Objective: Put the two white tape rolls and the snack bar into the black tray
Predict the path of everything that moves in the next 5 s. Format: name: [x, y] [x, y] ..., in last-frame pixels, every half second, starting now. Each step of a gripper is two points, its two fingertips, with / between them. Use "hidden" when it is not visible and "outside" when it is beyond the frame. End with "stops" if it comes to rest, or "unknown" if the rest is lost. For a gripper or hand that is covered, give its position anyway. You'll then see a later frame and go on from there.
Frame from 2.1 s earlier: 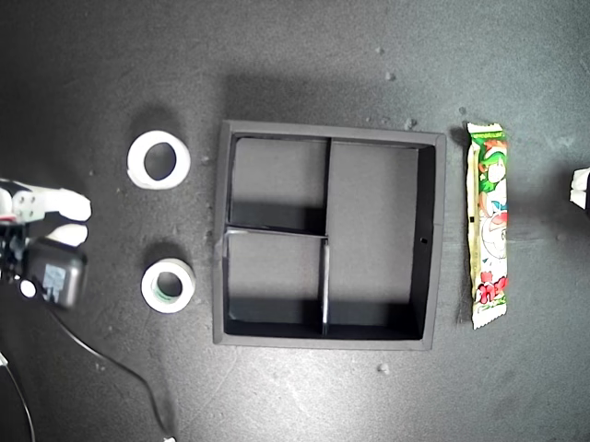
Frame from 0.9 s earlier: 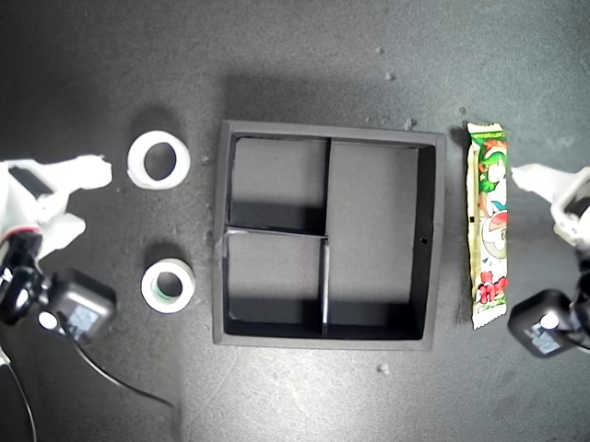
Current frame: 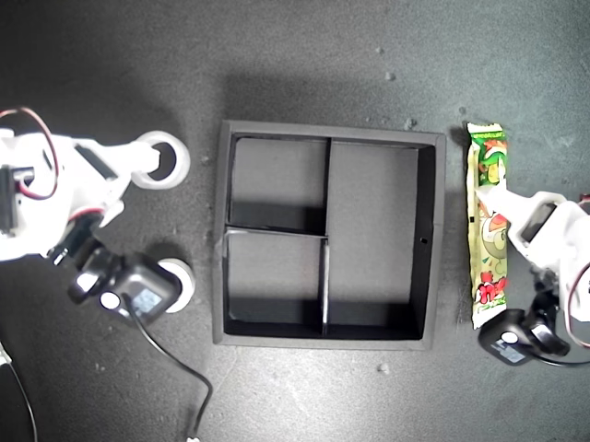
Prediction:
thin white tape roll: [159, 160] [159, 160] [157, 158] [151, 155] [146, 158] [178, 168] [237, 181] [264, 186] [283, 191] [284, 187] [275, 184]
colourful wrapped snack bar: [488, 225] [488, 225] [482, 223] [477, 226] [484, 244] [454, 264] [404, 275] [388, 279] [388, 282] [376, 269] [355, 250]
left gripper: [158, 161]/[123, 206] [167, 162]/[131, 201] [168, 161]/[138, 189] [156, 162]/[138, 181] [150, 166]/[135, 186] [183, 177]/[165, 200] [241, 188]/[222, 210] [268, 192]/[251, 212] [286, 195]/[269, 214] [293, 186]/[271, 211] [297, 175]/[267, 207]
right gripper: [477, 192]/[519, 236] [459, 189]/[508, 231] [451, 192]/[499, 229] [454, 199]/[495, 230] [457, 217]/[502, 245] [419, 236]/[474, 262] [369, 249]/[426, 274] [354, 256]/[410, 278] [355, 260]/[410, 282] [346, 248]/[410, 280] [329, 230]/[409, 279]

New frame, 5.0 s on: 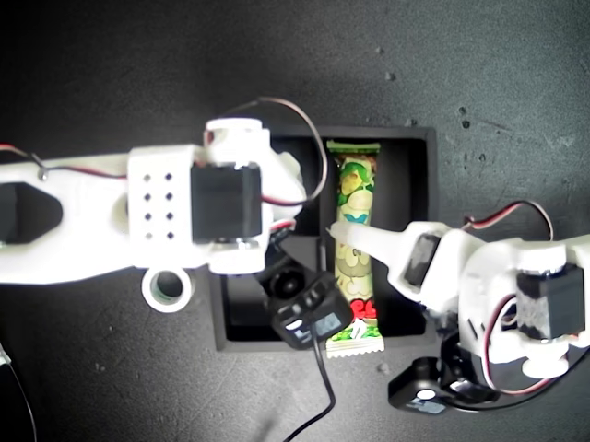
white tape roll with green core: [169, 285] [169, 285] [169, 285] [169, 285] [169, 285] [170, 285] [163, 284] [157, 281] [208, 286] [260, 294] [269, 297]
left gripper: [297, 174]/[266, 207] [248, 190]/[205, 237] [182, 229]/[141, 280] [151, 270]/[121, 307] [161, 299]/[128, 330] [173, 298]/[140, 326] [168, 287]/[144, 312] [163, 283]/[145, 307] [212, 288]/[194, 312] [263, 294]/[245, 317] [274, 290]/[255, 320]
right gripper: [328, 229]/[408, 279] [391, 222]/[466, 272] [468, 214]/[527, 260] [560, 205]/[581, 234] [583, 195]/[585, 212] [569, 197]/[571, 215] [555, 205]/[556, 222] [548, 217]/[549, 233] [545, 223]/[548, 239] [552, 216]/[552, 233] [564, 210]/[562, 224]

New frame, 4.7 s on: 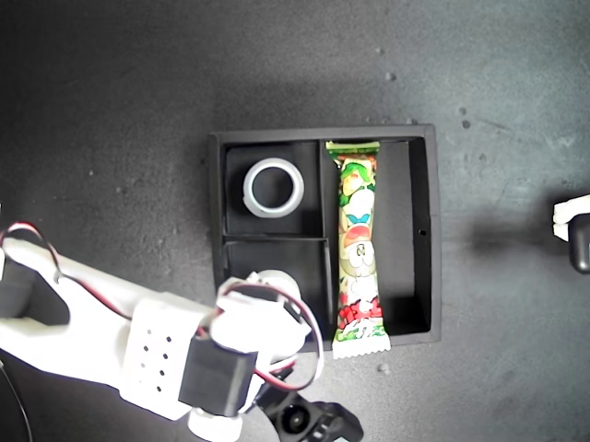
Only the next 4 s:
left gripper: [276, 296]/[258, 319] [274, 286]/[254, 321] [274, 278]/[243, 321] [250, 266]/[217, 310] [188, 249]/[166, 283] [126, 231]/[116, 256] [89, 221]/[86, 239] stops
right gripper: [555, 213]/[555, 229] [568, 208]/[565, 222] stops

